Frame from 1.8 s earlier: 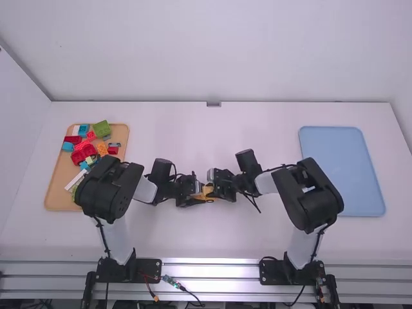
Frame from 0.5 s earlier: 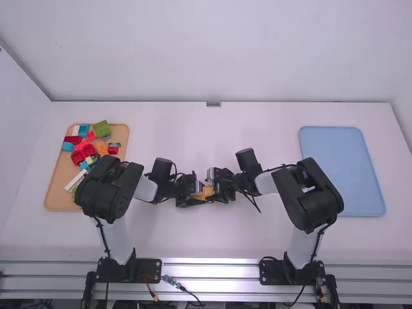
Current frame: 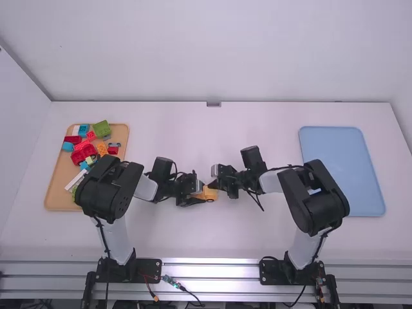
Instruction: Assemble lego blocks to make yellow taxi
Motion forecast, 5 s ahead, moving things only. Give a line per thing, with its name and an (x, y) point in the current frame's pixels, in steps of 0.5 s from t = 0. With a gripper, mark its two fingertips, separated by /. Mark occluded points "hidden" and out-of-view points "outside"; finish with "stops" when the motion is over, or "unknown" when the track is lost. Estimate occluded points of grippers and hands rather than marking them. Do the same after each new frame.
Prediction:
robot's left gripper: (204, 186)/(205, 200) (204, 187)/(205, 201) (204, 186)/(205, 200) (204, 187)/(205, 201) (204, 186)/(205, 200) (204, 185)/(205, 199) (204, 181)/(205, 204) (197, 186)/(198, 208) (164, 142)/(180, 160) (118, 142)/(144, 144) (86, 161)/(111, 149)
robot's right gripper: (208, 186)/(208, 186) (208, 187)/(208, 187) (205, 190)/(205, 190) (206, 191)/(206, 191) (218, 186)/(218, 186) (225, 182)/(225, 182) (223, 184)/(228, 171) (224, 183)/(229, 170) (224, 184)/(230, 169) (225, 186)/(234, 165) (224, 177)/(232, 154)

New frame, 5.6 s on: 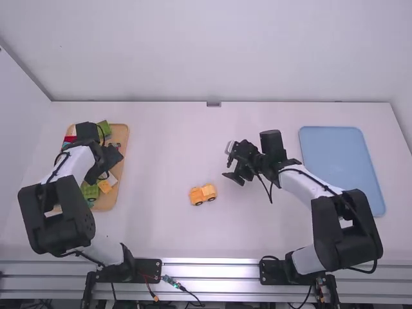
robot's left gripper: (96, 177)/(116, 160) (98, 186)/(115, 171) (98, 191)/(113, 178) (96, 192)/(109, 181) (97, 194)/(110, 184) (100, 192)/(109, 184) (100, 194)/(109, 186) (97, 195)/(107, 186) (94, 196)/(104, 186) (96, 196)/(107, 188) (98, 194)/(106, 188)

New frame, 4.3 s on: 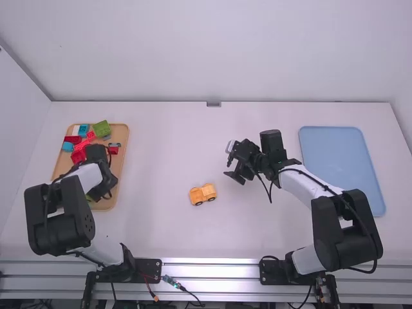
small yellow lego block: hidden hidden hidden hidden hidden (138, 148) (180, 150) (199, 152) (203, 151) (204, 150) (204, 147)
robot's left gripper: (95, 196)/(105, 187) (97, 195)/(106, 187) (98, 194)/(106, 188) (99, 193)/(105, 189) (100, 191)/(106, 186) (125, 155)/(132, 153) (188, 148)/(192, 153) (202, 151)/(205, 158) (206, 150)/(208, 157) (207, 148)/(208, 156) (206, 144)/(207, 153)
robot's right gripper: (225, 172)/(234, 148) (225, 172)/(234, 148) (225, 172)/(234, 148) (225, 172)/(234, 148) (224, 169)/(234, 145) (215, 155)/(228, 134) (209, 162)/(212, 137) (210, 162)/(209, 141) (208, 162)/(206, 144) (209, 157)/(208, 139) (209, 154)/(208, 135)

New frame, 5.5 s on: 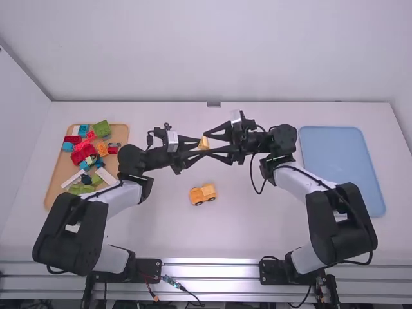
small yellow lego block: (203, 144) (203, 144) (203, 143) (209, 140) (214, 137) (217, 134) (217, 137) (215, 147) (197, 167) (183, 182) (179, 185)
robot's left gripper: (205, 142)/(207, 150) (205, 141)/(207, 150) (205, 142)/(207, 150) (204, 135)/(209, 157) (203, 134)/(209, 160) (190, 133)/(203, 145) (144, 113)/(168, 124) (124, 121)/(148, 133) (116, 130)/(134, 148) (102, 129)/(122, 145) (103, 129)/(123, 145)
robot's right gripper: (206, 152)/(204, 135) (203, 151)/(202, 137) (203, 147)/(203, 138) (203, 148)/(203, 139) (211, 141)/(212, 133) (216, 131)/(217, 126) (210, 139)/(214, 132) (211, 148)/(215, 141) (190, 167)/(191, 160) (176, 185)/(176, 179) (172, 185)/(172, 178)

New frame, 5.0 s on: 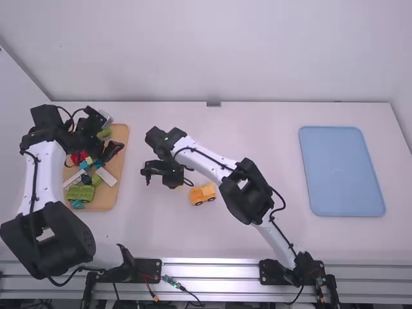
robot's left gripper: (104, 129)/(123, 145) (105, 131)/(124, 147) (105, 131)/(125, 147) (106, 131)/(125, 147) (105, 131)/(125, 147) (106, 131)/(125, 147) (106, 131)/(125, 147) (111, 130)/(128, 148) (118, 130)/(134, 149) (121, 131)/(137, 150) (122, 129)/(138, 148)
robot's right gripper: (172, 187)/(172, 180) (174, 191)/(175, 184) (174, 190)/(174, 183) (175, 191)/(175, 185) (172, 192)/(172, 185) (172, 196)/(174, 184) (173, 202)/(173, 180) (188, 172)/(187, 153) (193, 158)/(195, 139) (200, 144)/(207, 125) (218, 118)/(233, 99)

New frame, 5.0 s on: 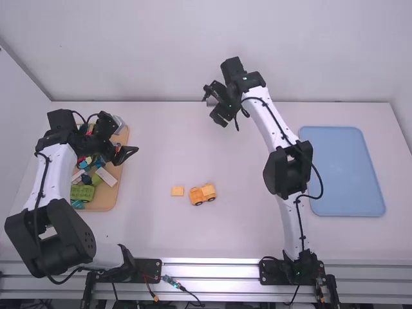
yellow lego car: (203, 194) (203, 194) (203, 194) (203, 194) (203, 194) (202, 194) (201, 193) (205, 189) (210, 189) (213, 191) (214, 191)
robot's left gripper: (122, 129)/(138, 148) (126, 129)/(141, 149) (168, 151)/(170, 178) (174, 162)/(177, 189) (174, 168)/(179, 195) (173, 165)/(179, 191) (173, 165)/(179, 191) (173, 168)/(179, 194) (175, 173)/(180, 199) (179, 174)/(182, 201) (182, 184)/(182, 209)
robot's right gripper: (217, 120)/(232, 101) (230, 129)/(247, 110) (218, 176)/(227, 152) (214, 203)/(214, 177) (205, 205)/(201, 181) (201, 203)/(197, 180) (200, 201)/(199, 187) (206, 194)/(206, 180) (209, 196)/(209, 183) (214, 202)/(213, 180) (222, 193)/(228, 168)

